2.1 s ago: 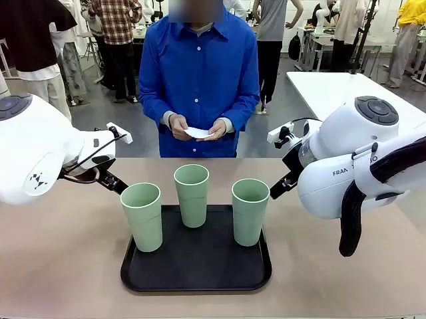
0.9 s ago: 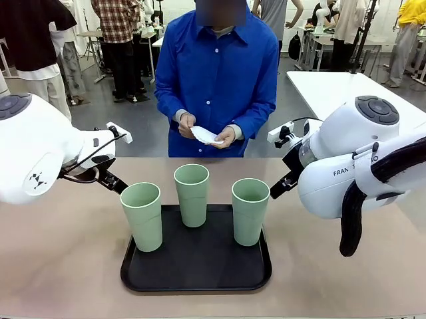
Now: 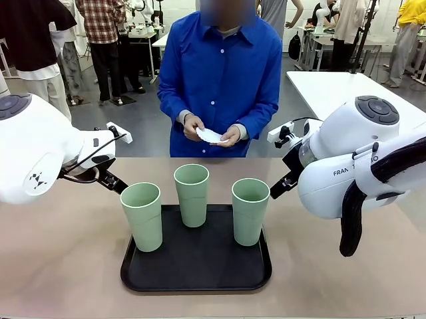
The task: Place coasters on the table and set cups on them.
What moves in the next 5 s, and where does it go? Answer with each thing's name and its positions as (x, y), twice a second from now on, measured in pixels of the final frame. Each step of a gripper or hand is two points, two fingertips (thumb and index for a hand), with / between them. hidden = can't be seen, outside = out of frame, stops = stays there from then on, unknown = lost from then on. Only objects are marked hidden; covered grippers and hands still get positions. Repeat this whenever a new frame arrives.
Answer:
white scalloped coaster: (212, 137) (205, 137) (197, 137) (194, 137) (194, 136) (194, 135) (194, 135) (195, 137) (197, 151) (199, 166) (201, 176)
stack of white coasters: (210, 136) (201, 136) (192, 137) (189, 136) (189, 136) (190, 135) (190, 134) (189, 133) (188, 131) (187, 129) (186, 128)
hand on the left: (202, 129)/(202, 138) (196, 131)/(196, 138) (189, 133)/(189, 139) (185, 134)/(186, 139) (182, 133)/(185, 139) (181, 133)/(184, 139) (182, 132)/(185, 138) (181, 131)/(186, 137) (180, 129)/(185, 136) stops
hand on the right: (222, 139)/(216, 144) (214, 137)/(212, 142) (206, 136)/(207, 140) (203, 135)/(205, 139) (203, 134)/(205, 138) (203, 133)/(206, 137) (204, 133)/(206, 137) (207, 135)/(205, 139) (209, 149)/(207, 154) (211, 164)/(209, 169) (210, 164)/(209, 170)
robot's left gripper: (128, 196)/(107, 182) (127, 195)/(106, 181) (107, 171)/(85, 153) (87, 179)/(62, 162) (82, 181)/(56, 164) (56, 153)/(48, 163) (8, 141)/(12, 169) outside outside stops
robot's right gripper: (294, 180)/(272, 195) (295, 180)/(272, 195) (315, 167)/(291, 184) (338, 170)/(310, 193) (339, 172)/(310, 193) (377, 191)/(354, 179) (397, 189)/(397, 152) (418, 196)/(421, 158) (424, 200)/outside stops

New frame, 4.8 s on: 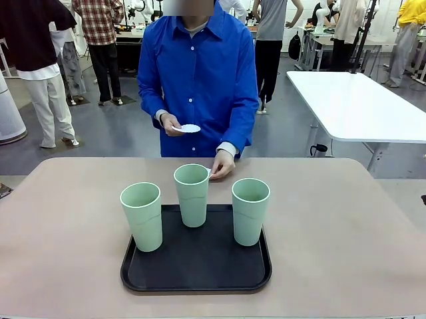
stack of white coasters: (186, 128) (184, 127) (183, 127) (183, 127) (184, 127) (191, 127) (197, 129) (199, 128) stops
hand on the left: (179, 127)/(184, 133) (177, 126)/(182, 132) (176, 126)/(181, 131) (176, 126)/(182, 131) (176, 126)/(184, 131) (181, 126)/(189, 131) (186, 127)/(195, 133) (188, 127)/(197, 133) stops
hand on the right: (212, 172)/(210, 177) (206, 153)/(207, 158) (201, 138)/(202, 144) (196, 132)/(196, 138) (191, 125)/(190, 131) (198, 125)/(196, 131) (204, 127)/(202, 132) (205, 126)/(204, 131) stops
robot's left gripper: outside outside outside outside outside outside (25, 165)/(35, 156) (59, 205)/(73, 178) (66, 207)/(80, 179) (69, 211)/(85, 186) (77, 200)/(95, 178)

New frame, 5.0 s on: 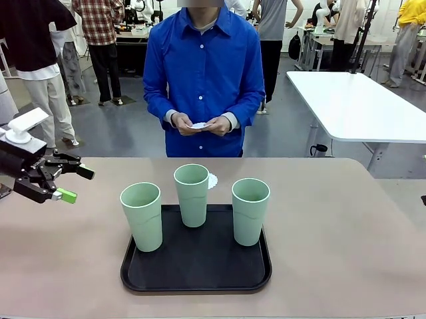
robot's left gripper: (77, 200)/(95, 178) (100, 218)/(112, 195) (111, 221)/(123, 198) (111, 222)/(123, 199) (121, 228)/(133, 205) (126, 230)/(137, 207) (130, 234)/(142, 211) (138, 232)/(151, 208) (143, 237)/(157, 213) (155, 230)/(158, 225) (144, 234)/(157, 213)

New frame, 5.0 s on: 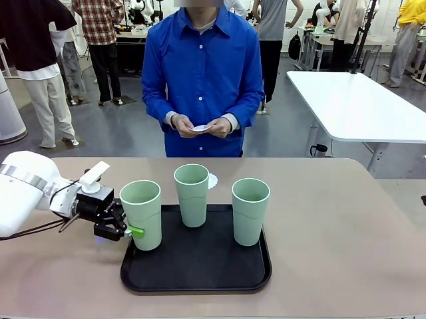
light green cup: (142, 215) (136, 158) (133, 136) (141, 119) (166, 118) (189, 124) (199, 134) (200, 140) (201, 145) (202, 151) (203, 156)
robot's left gripper: (144, 234)/(157, 213) (139, 177)/(151, 160) (137, 157)/(150, 140) (144, 142)/(153, 127) (172, 121)/(175, 109) (198, 141)/(202, 128) (203, 148)/(207, 134) (203, 150)/(207, 137) (204, 159)/(209, 146) (206, 165)/(211, 151) (207, 169)/(211, 156)

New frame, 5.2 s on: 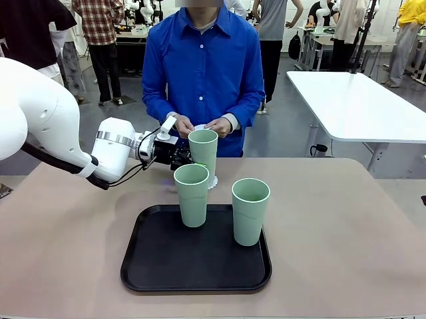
robot's left gripper: (207, 169)/(211, 157) (207, 172)/(210, 160) (205, 174)/(209, 160) (204, 175)/(209, 161) (203, 176)/(208, 162) (199, 176)/(205, 162) (198, 175)/(203, 161) (199, 174)/(203, 160) (197, 174)/(202, 160) (193, 176)/(199, 162) (188, 173)/(194, 160)

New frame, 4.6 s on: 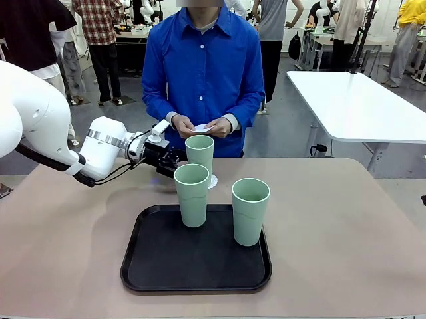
robot's left gripper: (192, 176)/(199, 163) (185, 172)/(192, 159) (168, 166)/(175, 154) (148, 153)/(150, 144) (150, 155)/(148, 145) (150, 156)/(148, 146) (148, 160)/(143, 149) (118, 171)/(103, 161) (103, 176)/(84, 166) (102, 160)/(93, 162) (45, 152)/(52, 170)

